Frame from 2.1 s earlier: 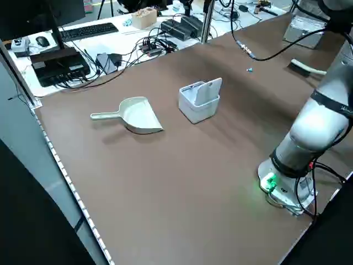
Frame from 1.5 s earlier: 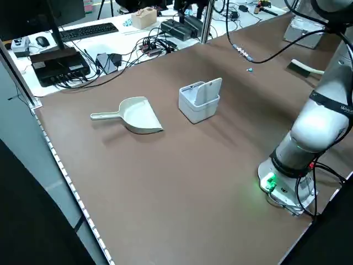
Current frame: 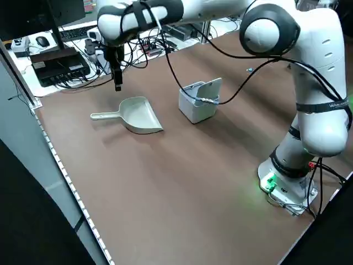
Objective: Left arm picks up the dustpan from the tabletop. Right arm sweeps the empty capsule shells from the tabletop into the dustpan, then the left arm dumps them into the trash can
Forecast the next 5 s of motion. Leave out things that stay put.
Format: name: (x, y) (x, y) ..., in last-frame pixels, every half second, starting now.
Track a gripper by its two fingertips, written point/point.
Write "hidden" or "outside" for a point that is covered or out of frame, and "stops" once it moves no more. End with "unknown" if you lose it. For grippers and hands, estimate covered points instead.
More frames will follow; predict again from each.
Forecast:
pale green dustpan: (133, 115) (133, 115) (133, 115) (133, 115) (133, 115) (133, 115) (133, 115) (133, 116) (133, 117) (132, 100) (153, 81)
left gripper: (119, 91)/(116, 81) (114, 102)/(112, 91) (110, 113)/(108, 102) (109, 118)/(108, 106) (110, 122)/(109, 110) (110, 125)/(110, 112) (109, 125)/(109, 112) (108, 123)/(108, 114) (106, 121)/(108, 116) (104, 105)/(105, 99) (127, 85)/(128, 79)
right gripper: outside outside (317, 62)/(320, 54) (316, 66)/(320, 58) (316, 71)/(320, 63) (316, 76)/(320, 67) (316, 76)/(320, 68) (316, 75)/(319, 69) stops

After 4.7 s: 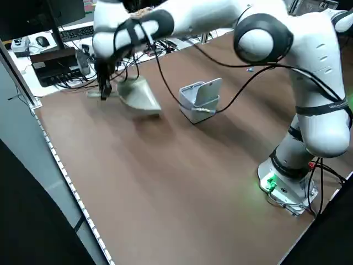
pale green dustpan: (131, 95) (163, 74) (193, 56) (207, 63) (221, 69) (228, 72) (232, 74) (237, 75) stops
hand brush with dark bristles: hidden hidden (304, 65) (298, 58) (292, 51) (289, 50) (287, 52) (286, 53) (279, 57) (271, 62) (267, 65)
left gripper: (104, 99)/(105, 93) (138, 77)/(139, 71) (170, 59)/(171, 53) (185, 65)/(187, 60) (201, 72)/(203, 67) (209, 74)/(211, 69) (215, 75)/(217, 70) (221, 77)/(223, 72) (221, 75)/(223, 70) stops
right gripper: (317, 73)/(318, 70) (315, 72)/(317, 68) (313, 70)/(315, 66) (306, 63)/(308, 59) (299, 55)/(301, 51) (296, 54)/(298, 50) (294, 56)/(296, 52) (292, 57)/(294, 53) (285, 62)/(287, 58) (276, 68)/(278, 63) (272, 70)/(274, 66)

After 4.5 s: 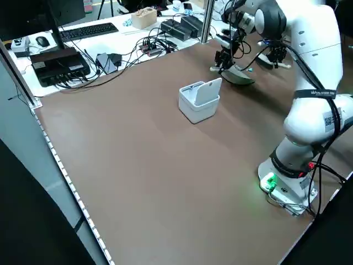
hand brush with dark bristles: (271, 62) (267, 65) (263, 67) (259, 69) (258, 70) (256, 72) (254, 71) (253, 71) stops
right gripper: (276, 68)/(277, 63) (272, 70)/(273, 66) (267, 73)/(269, 69) (264, 75)/(266, 71) (262, 77)/(264, 73) (261, 79)/(263, 74) (260, 78)/(262, 74) stops

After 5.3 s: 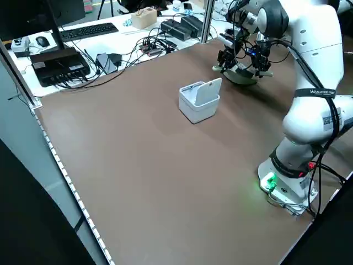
pale green dustpan: (237, 73) (236, 72) (235, 71) (235, 70) (237, 67) (235, 57) (233, 45) (226, 36) (218, 32) (208, 33) (198, 37)
hand brush with dark bristles: (251, 72) (253, 67) (255, 61) (257, 54) (264, 43) hidden hidden hidden hidden hidden hidden
blue capsule shells: hidden hidden hidden (237, 70) (238, 66) (237, 55) (236, 44) hidden hidden hidden hidden
left gripper: (222, 73)/(224, 68) (221, 73)/(223, 68) (220, 72)/(222, 68) (220, 72)/(221, 67) (221, 71)/(222, 66) (219, 64)/(219, 59) (216, 55)/(215, 50) (210, 49)/(209, 44) (198, 46)/(197, 41) (185, 46)/(184, 41) (172, 51)/(172, 45)
right gripper: (258, 76)/(259, 72) (260, 69)/(261, 65) (263, 62)/(263, 58) (266, 55)/(266, 50) (273, 45)/(273, 41) (280, 41)/(280, 36) (287, 37)/(287, 33) (295, 38)/(295, 34) (303, 44)/(303, 39) (308, 51)/(309, 47) (311, 59)/(313, 55)

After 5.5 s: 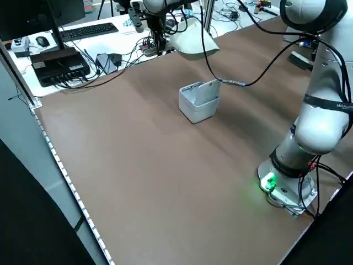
pale green dustpan: (187, 41) (184, 43) (181, 44) (178, 46) (176, 52) (175, 58) (174, 60) (176, 61) (177, 62) (179, 62) (182, 61)
left gripper: (159, 55)/(159, 50) (156, 55)/(156, 50) (153, 56)/(153, 50) (149, 56)/(150, 50) (148, 57)/(149, 51) (147, 58)/(148, 52) (147, 57)/(148, 51) (148, 55)/(150, 50) (150, 54)/(152, 48) (152, 51)/(156, 46) (158, 47)/(161, 42)

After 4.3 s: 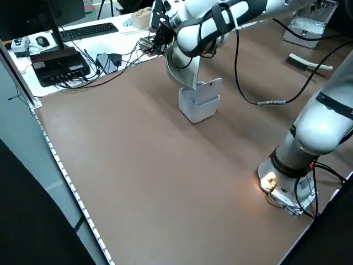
pale green dustpan: (178, 62) (181, 61) (184, 60) (187, 59) (188, 61) (189, 62) (188, 62) (187, 61) (185, 58) (183, 54) (184, 52)
left gripper: (151, 53)/(154, 47) (156, 48)/(160, 43) (162, 44)/(165, 39) (166, 40)/(170, 36) (168, 41)/(172, 37) (170, 42)/(174, 38) (169, 42)/(174, 38) (167, 41)/(172, 36) (166, 38)/(170, 34) (164, 35)/(169, 31) (165, 33)/(169, 29)

